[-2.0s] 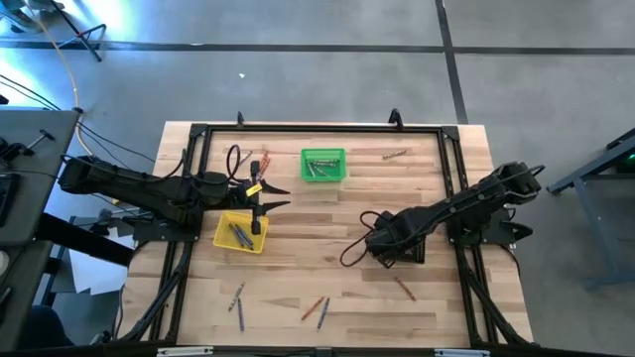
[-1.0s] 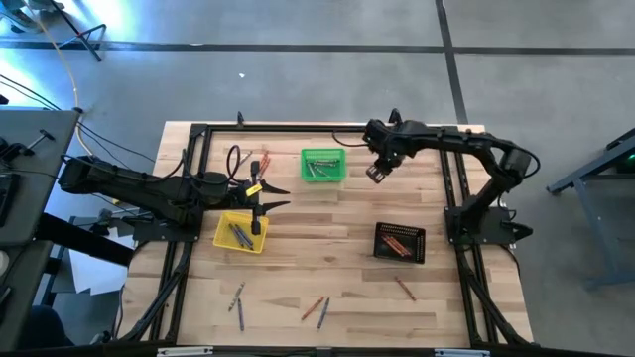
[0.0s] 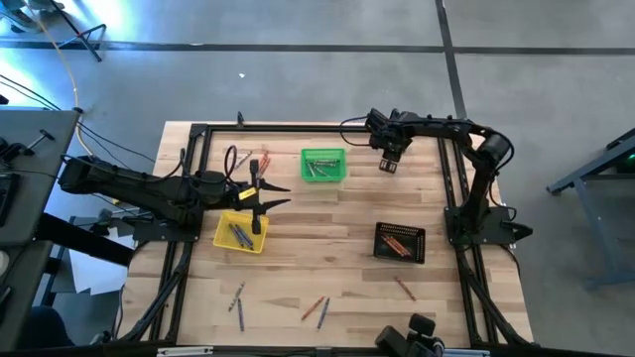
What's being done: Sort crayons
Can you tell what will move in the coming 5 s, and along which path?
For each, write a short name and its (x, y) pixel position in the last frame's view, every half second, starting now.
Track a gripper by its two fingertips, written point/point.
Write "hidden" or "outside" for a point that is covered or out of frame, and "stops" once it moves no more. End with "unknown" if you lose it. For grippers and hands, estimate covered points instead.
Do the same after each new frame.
gray crayon: hidden (395, 155) (395, 155) (385, 150) hidden (316, 156) (319, 157) (322, 161) stops
robot's left gripper: (291, 191)/(291, 199) (291, 191)/(291, 199) (291, 192)/(291, 199) (290, 192)/(291, 199) (290, 192)/(290, 199) (288, 188)/(289, 195) (288, 188)/(289, 195) (288, 188)/(289, 195) (281, 183)/(283, 189) (260, 169)/(264, 173) (257, 168)/(261, 172)
robot's right gripper: (393, 155)/(395, 149) (393, 157)/(395, 152) (392, 162)/(394, 160) (389, 165)/(389, 165) (345, 136)/(345, 136) (307, 150)/(307, 150) (316, 159)/(316, 159) (314, 162)/(317, 158) (337, 181)/(339, 176) (366, 220)/(368, 214) (373, 221)/(375, 215)

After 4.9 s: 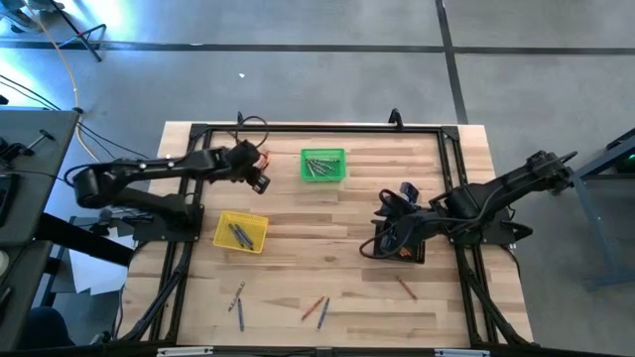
robot's left gripper: (256, 170)/(260, 173) (261, 164)/(265, 168) (261, 168)/(264, 171) (261, 170)/(264, 173) (260, 171)/(263, 174) (260, 171)/(264, 174) (262, 170)/(265, 173) (261, 170)/(265, 173) (261, 171)/(264, 174) (259, 176)/(259, 176) (276, 166)/(276, 166)
robot's right gripper: (372, 221)/(374, 215) (374, 221)/(376, 215) (374, 221)/(376, 215) (374, 221)/(376, 215) (374, 222)/(376, 215) (374, 222)/(376, 215) (374, 222)/(376, 215) (374, 222)/(376, 215) (374, 222)/(376, 215) (374, 223)/(377, 217) (387, 206)/(391, 201)

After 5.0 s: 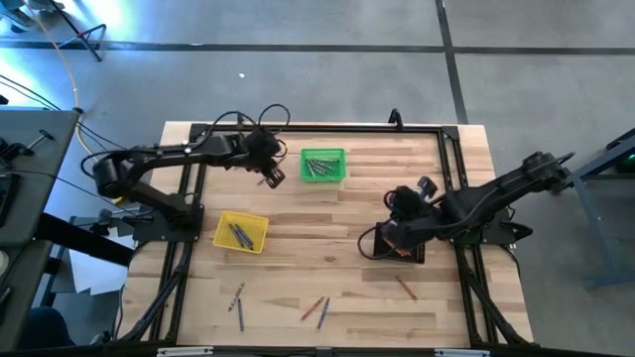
orange crayon: hidden hidden (332, 201) (337, 203) (338, 204) (337, 204) (359, 188) hidden hidden (387, 244) (387, 244)
robot's left gripper: (276, 166)/(276, 166) (312, 184)/(312, 184) (333, 202)/(333, 202) (339, 205)/(339, 205) (340, 206)/(340, 206) (340, 208)/(340, 208) (338, 206)/(338, 211) (335, 210)/(335, 216) stops
robot's right gripper: (387, 206)/(391, 201) (368, 211)/(372, 207) (357, 204)/(358, 199) (346, 206)/(347, 200) (332, 203)/(335, 196) (331, 197)/(332, 196) (352, 181)/(352, 181) (381, 231)/(381, 231) (384, 243)/(387, 240) (394, 275)/(398, 272) (403, 292)/(408, 288)

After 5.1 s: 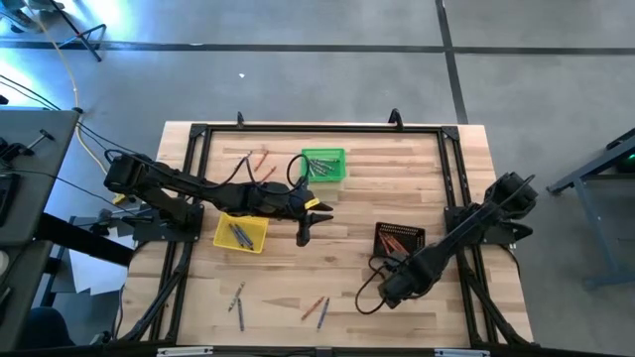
orange crayon: (407, 288) (407, 288) (407, 288) hidden (394, 243) (395, 244) hidden hidden hidden hidden hidden
robot's left gripper: (333, 211)/(333, 217) (333, 212)/(333, 218) (332, 212)/(332, 218) (331, 212)/(332, 218) (331, 213)/(331, 219) (327, 214)/(328, 220) (292, 178)/(295, 183) (261, 167)/(264, 170) (253, 159)/(256, 162) (246, 156)/(250, 159) (246, 163)/(249, 165)
robot's right gripper: (403, 291)/(408, 287) (406, 286)/(411, 283) (408, 287)/(409, 286) (398, 277)/(399, 277) (406, 229)/(406, 229) (401, 241)/(407, 236) (374, 215)/(380, 208) (374, 209)/(380, 203) stops

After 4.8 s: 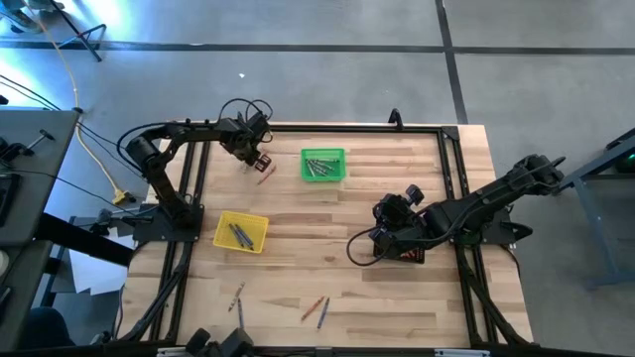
gray crayon: (249, 162) (245, 164) (255, 163) hidden (319, 157) (319, 160) stops
robot's left gripper: (246, 161)/(249, 164) (247, 163)/(247, 164) (254, 158)/(254, 158) (306, 160)/(306, 160) (322, 156)/(322, 156) (323, 152)/(324, 154) (329, 176)/(329, 180) (305, 257)/(305, 261) (301, 275)/(301, 280) (302, 290)/(301, 296) (310, 283)/(309, 289)

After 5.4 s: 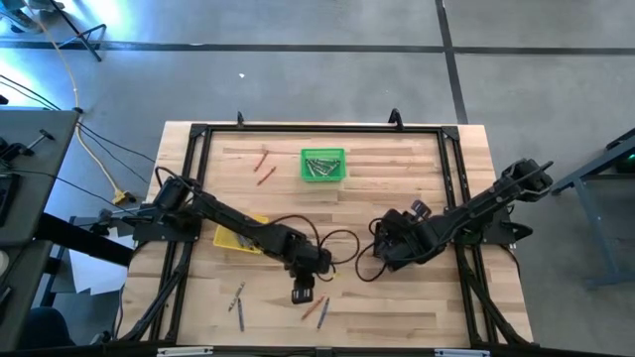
orange crayon: (313, 308) hidden hidden hidden hidden hidden hidden hidden hidden (358, 188) (363, 206)
blue crayon: (323, 313) (323, 313) (323, 313) (323, 313) (324, 314) (326, 316) (334, 322) stops
robot's left gripper: (312, 282)/(312, 288) (318, 294)/(319, 301) (314, 309)/(316, 315) (312, 309)/(313, 316) (311, 306)/(312, 312) (310, 302)/(310, 307) (309, 303)/(309, 303) (327, 266)/(327, 266) (336, 220)/(336, 220) (356, 186)/(356, 186) (362, 208)/(362, 208)
robot's right gripper: (388, 225)/(393, 219) (398, 251)/(403, 243) (398, 261)/(402, 253) (397, 261)/(401, 253) (396, 260)/(400, 253) (396, 261)/(400, 253) (399, 266)/(403, 258) (384, 250)/(388, 243) (382, 225)/(389, 219) (365, 212)/(370, 205) (366, 221)/(369, 213)

